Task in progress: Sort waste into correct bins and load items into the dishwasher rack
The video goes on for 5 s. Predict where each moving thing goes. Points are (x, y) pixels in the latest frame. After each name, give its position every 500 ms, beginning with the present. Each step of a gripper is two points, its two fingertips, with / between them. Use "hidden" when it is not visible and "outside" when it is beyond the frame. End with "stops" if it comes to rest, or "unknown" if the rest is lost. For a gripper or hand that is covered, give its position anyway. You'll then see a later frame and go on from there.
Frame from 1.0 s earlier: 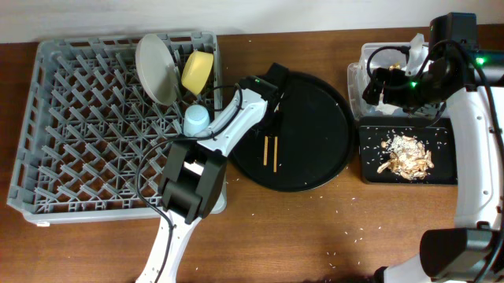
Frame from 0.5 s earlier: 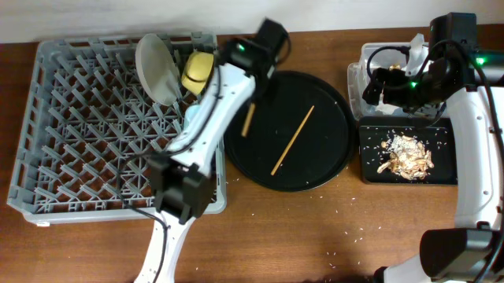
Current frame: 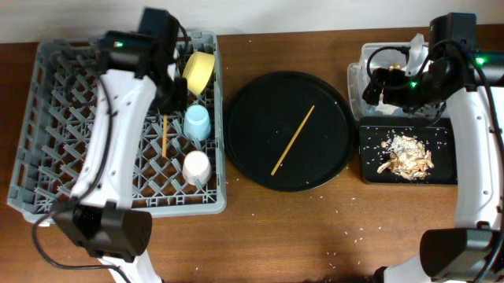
wooden chopstick: (165, 112) (176, 139) hidden (176, 139) stops
wooden chopstick: (293, 140) (293, 140) (293, 140) (292, 140) (289, 138) (291, 139) (278, 116) (211, 104) (174, 120) (174, 132) (174, 132)
robot's left gripper: (168, 112)/(168, 112) (158, 136)/(176, 136) (268, 114)/(284, 122) (297, 146)/(305, 153) (291, 129)/(305, 141) (292, 138)/(301, 144) (292, 147)/(292, 147) (205, 65)/(205, 65) (179, 120)/(179, 120) (169, 118)/(169, 118) (155, 113)/(176, 113)

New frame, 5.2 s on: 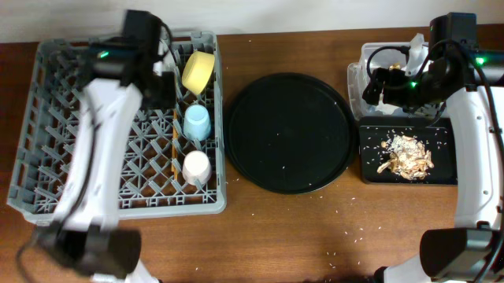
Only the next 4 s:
robot's left gripper: (137, 98)/(169, 97) (120, 94)/(169, 90) (120, 95)/(170, 91) (120, 95)/(170, 91) (120, 95)/(170, 91) (99, 132)/(149, 127) (109, 177)/(155, 173) (117, 183)/(162, 180) (117, 183)/(162, 180)
robot's right gripper: (364, 95)/(403, 105) (345, 95)/(391, 94) (343, 162)/(387, 147) (337, 179)/(376, 167) stops

